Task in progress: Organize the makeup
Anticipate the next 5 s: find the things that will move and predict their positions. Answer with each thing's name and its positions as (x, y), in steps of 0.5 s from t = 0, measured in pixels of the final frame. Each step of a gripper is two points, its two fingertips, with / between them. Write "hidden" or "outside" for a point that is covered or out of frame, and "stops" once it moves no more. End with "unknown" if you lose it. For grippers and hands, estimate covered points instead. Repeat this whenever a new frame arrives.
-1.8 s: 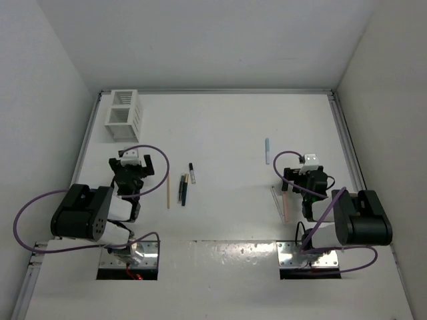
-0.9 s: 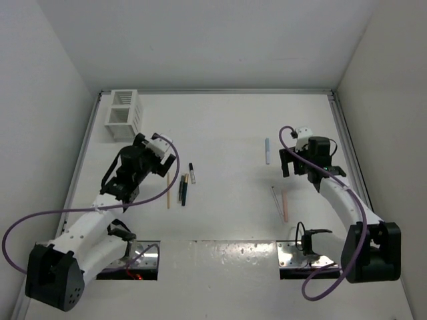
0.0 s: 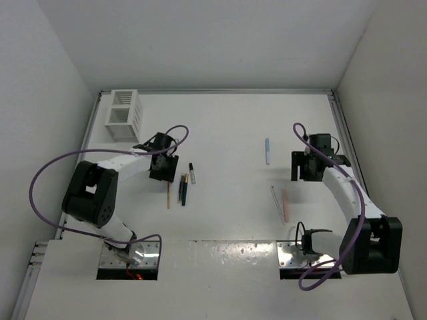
thin gold makeup pencil: (168, 191) (167, 177) (167, 143) hidden hidden hidden hidden hidden hidden (115, 114) (115, 114)
light blue makeup tube: (268, 151) (268, 151) (268, 151) (268, 151) (268, 151) (268, 151) (267, 150) (254, 144) (211, 129) (196, 131) (185, 124)
robot's left gripper: (162, 178)/(172, 180) (168, 177)/(168, 177) (170, 130)/(170, 130) (105, 76)/(105, 76) (109, 93)/(109, 93) (110, 102)/(122, 101) (106, 95)/(123, 94) (145, 93)/(161, 102) (188, 111)/(195, 123) (192, 118)/(196, 124) (193, 121)/(195, 122)
robot's right gripper: (294, 178)/(312, 179) (297, 179)/(315, 179) (293, 171)/(309, 171) (274, 149)/(289, 148) (271, 140)/(286, 139) (268, 154)/(282, 154) (266, 157)/(271, 157) (261, 150)/(261, 150) (205, 128)/(206, 128) (197, 141)/(197, 140) (193, 148)/(202, 135)

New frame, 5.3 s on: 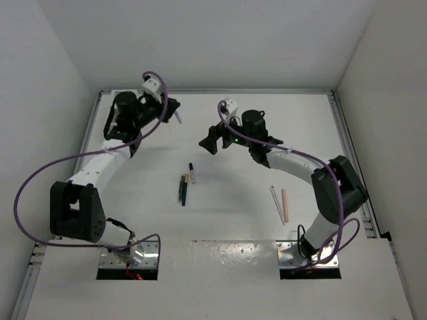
pink makeup tube: (285, 205) (285, 205) (285, 205) (285, 205) (285, 205) (286, 204) (267, 172) (229, 123) (196, 118) (189, 117) (160, 99)
robot's left gripper: (175, 100)/(177, 101) (129, 65)/(132, 65) (123, 75)/(125, 75) (116, 91)/(130, 92) (116, 72)/(133, 77) (141, 86)/(155, 94) (164, 108)/(173, 118) (198, 118)/(204, 134) (196, 117)/(203, 129) (194, 119)/(195, 121) (147, 90)/(149, 91)
robot's right gripper: (201, 142)/(215, 130) (232, 139)/(250, 132) (251, 151)/(272, 147) (261, 161)/(279, 157) (280, 190)/(291, 190) (284, 196)/(289, 196) (288, 172)/(288, 172) (222, 110)/(223, 110) (194, 108)/(194, 108) (191, 109)/(192, 108) (208, 110)/(223, 105)

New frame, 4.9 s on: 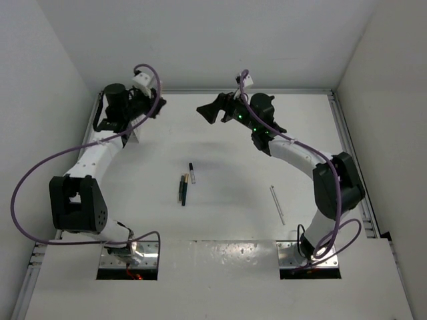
pink makeup tube: (160, 99) hidden hidden (130, 97) hidden (130, 97) stops
dark pencil with silver end: (181, 189) (181, 189) (181, 189) (181, 189) (181, 189) (181, 189) (178, 188) (172, 185) (169, 183) stops
dark green pencil with gold cap: (185, 190) (185, 190) (185, 190) (185, 190) (185, 190) (185, 190) (183, 189) (180, 185) stops
clear tube with black cap: (192, 173) (192, 173) (192, 173) (192, 173) (192, 173) (192, 173) (195, 173) (201, 172) (214, 170) (230, 168) (248, 167)
robot's left gripper: (161, 98)/(164, 99) (118, 72)/(120, 73) (120, 88)/(125, 90) (111, 80)/(124, 83) (137, 73)/(149, 82) (172, 157)/(181, 167) (178, 170)/(187, 178) (180, 177)/(186, 181) (174, 173)/(182, 179) (184, 148)/(193, 157) (162, 153)/(172, 161)
robot's right gripper: (199, 107)/(214, 102) (227, 121)/(244, 117) (236, 130)/(255, 126) (242, 141)/(262, 135) (265, 161)/(286, 156) (269, 175)/(285, 172) (274, 185)/(290, 184) (278, 187)/(294, 185) (278, 188)/(294, 186) (260, 171)/(273, 170) (240, 166)/(251, 164)

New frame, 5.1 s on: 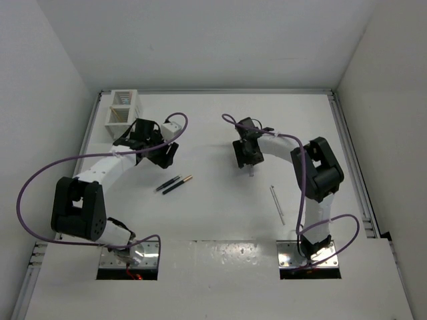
dark pencil with silver end: (168, 183) (168, 183) (168, 183) (168, 183) (168, 179) hidden (129, 79) hidden (127, 99) stops
dark green pencil with gold cap: (177, 185) (178, 186) (179, 187) (180, 189) (182, 194) (186, 200) (191, 209) (197, 219) (202, 232) stops
robot's left gripper: (161, 154)/(172, 161) (160, 163)/(166, 171) (165, 173)/(170, 184) (169, 177)/(173, 186) (173, 177)/(173, 177) (137, 80)/(139, 81) (124, 72)/(126, 72) (117, 88)/(124, 89) (114, 74)/(128, 81) (195, 180)/(193, 200) (207, 211)/(206, 233)
robot's right gripper: (243, 166)/(252, 164) (250, 166)/(252, 165) (250, 167)/(253, 167) (250, 169)/(255, 168) (250, 171)/(257, 169) (245, 174)/(255, 171) (244, 172)/(254, 170) (244, 174)/(256, 171) (243, 174)/(259, 171) (242, 171)/(262, 166) (253, 170)/(275, 168)

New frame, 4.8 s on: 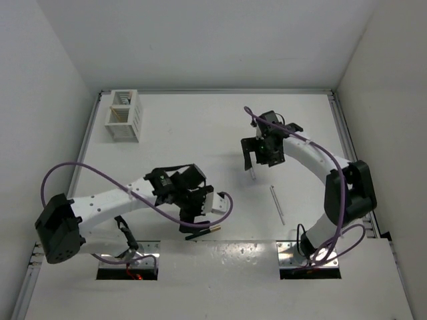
dark green pencil with gold cap: (203, 233) (203, 233) (208, 224) hidden (119, 71) (123, 79) hidden (123, 99) (123, 99) hidden hidden
clear tube with black cap: (252, 169) (252, 169) (252, 169) (252, 169) (252, 169) (252, 169) (252, 169) (247, 163) (225, 120) (199, 90) (193, 96)
robot's left gripper: (202, 208)/(198, 231) (213, 217)/(213, 236) (218, 223)/(218, 223) (202, 106)/(203, 107) (119, 54)/(120, 55) (123, 71)/(124, 71) (121, 88)/(126, 88) (113, 74)/(128, 78) (157, 74)/(168, 88) (185, 92)/(193, 105) (194, 104)/(194, 106)
robot's right gripper: (247, 168)/(269, 165) (262, 183)/(285, 181) (265, 183)/(288, 182) (263, 167)/(285, 166) (244, 156)/(264, 152) (239, 164)/(257, 161) (241, 169)/(257, 166) (251, 166)/(251, 166) (221, 108)/(222, 108) (195, 89)/(195, 89) (192, 92)/(193, 91)

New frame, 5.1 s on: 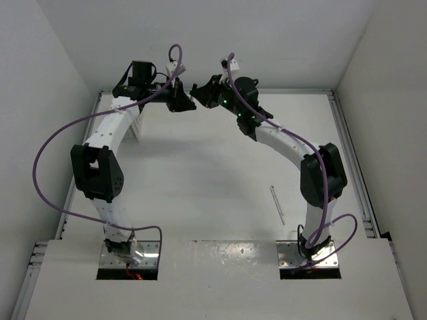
clear tube with black cap: (192, 97) (151, 82) (118, 78) (121, 90) hidden (123, 100) (123, 100) hidden hidden hidden hidden
thin white makeup stick: (278, 201) (278, 201) (278, 201) (278, 201) (278, 201) (278, 201) (278, 201) (278, 201) (278, 201) (275, 190) (257, 147)
long thin white makeup stick: (278, 206) (278, 206) (278, 206) (278, 206) (278, 206) (278, 206) (278, 206) (278, 206) (274, 208) (260, 215) (251, 220)
robot's left gripper: (194, 104)/(195, 106) (159, 90)/(161, 92) (116, 79)/(119, 80) (123, 96)/(126, 97) (119, 95)/(129, 98) (94, 60)/(116, 69) (95, 67)/(116, 75) (113, 87)/(131, 93) (114, 88)/(132, 94) (116, 90)/(133, 95) (171, 105)/(180, 115)
robot's right gripper: (192, 92)/(193, 92) (190, 104)/(205, 101) (216, 122)/(234, 119) (225, 133)/(245, 130) (227, 136)/(247, 132) (262, 154)/(272, 151) (274, 191)/(279, 191) (276, 198)/(279, 197) (278, 198)/(280, 198) (280, 197)/(280, 197) (246, 137)/(246, 137)

